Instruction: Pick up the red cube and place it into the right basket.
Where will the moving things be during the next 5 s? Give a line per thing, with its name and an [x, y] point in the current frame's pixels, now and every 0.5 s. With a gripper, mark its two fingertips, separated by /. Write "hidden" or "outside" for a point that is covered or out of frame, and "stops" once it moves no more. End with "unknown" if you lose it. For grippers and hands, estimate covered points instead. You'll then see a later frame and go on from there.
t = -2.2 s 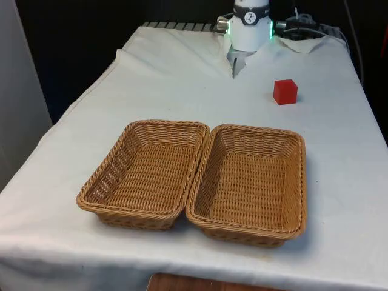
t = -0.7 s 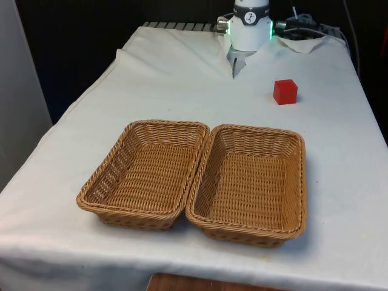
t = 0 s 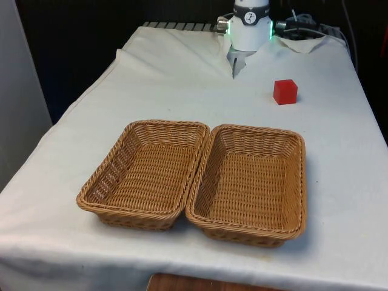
black two-finger gripper: [281, 7]/[322, 4] [278, 22]/[318, 19] [275, 38]/[314, 35] [269, 45]/[307, 43] [263, 59]/[299, 55] [267, 70]/[303, 67] [271, 78]/[307, 75] [270, 86]/[304, 84] [269, 93]/[302, 92] [271, 98]/[299, 96] [276, 94]/[298, 93]

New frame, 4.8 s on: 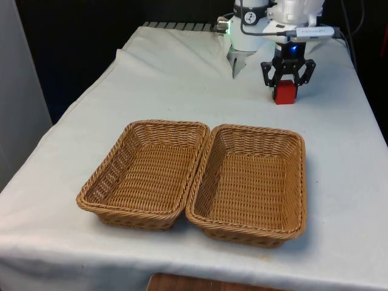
red cube: [285, 92] [291, 80] [289, 63] [287, 45] [276, 37] [262, 39] [244, 43] [226, 47] [207, 50] [185, 62] [169, 81]
black two-finger gripper: [274, 99]/[295, 98] [279, 87]/[302, 85] [277, 70]/[300, 68] [275, 53]/[299, 50] [265, 45]/[289, 42] [250, 47]/[275, 44] [232, 51]/[258, 49] [213, 56]/[239, 54] [195, 58]/[221, 57] [173, 69]/[199, 70] [156, 89]/[183, 90]

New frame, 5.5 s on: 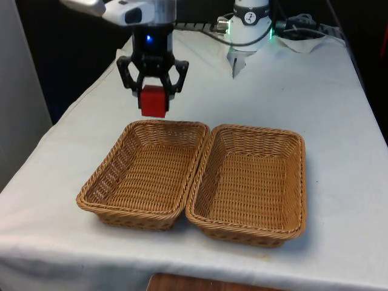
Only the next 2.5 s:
red cube: [153, 101] [153, 130] [156, 150] [159, 164] stops
black two-finger gripper: [140, 109]/[167, 111] [139, 137]/[167, 139] [140, 153]/[171, 155] [134, 149]/[180, 152] [138, 138]/[185, 140] [155, 122]/[203, 124]

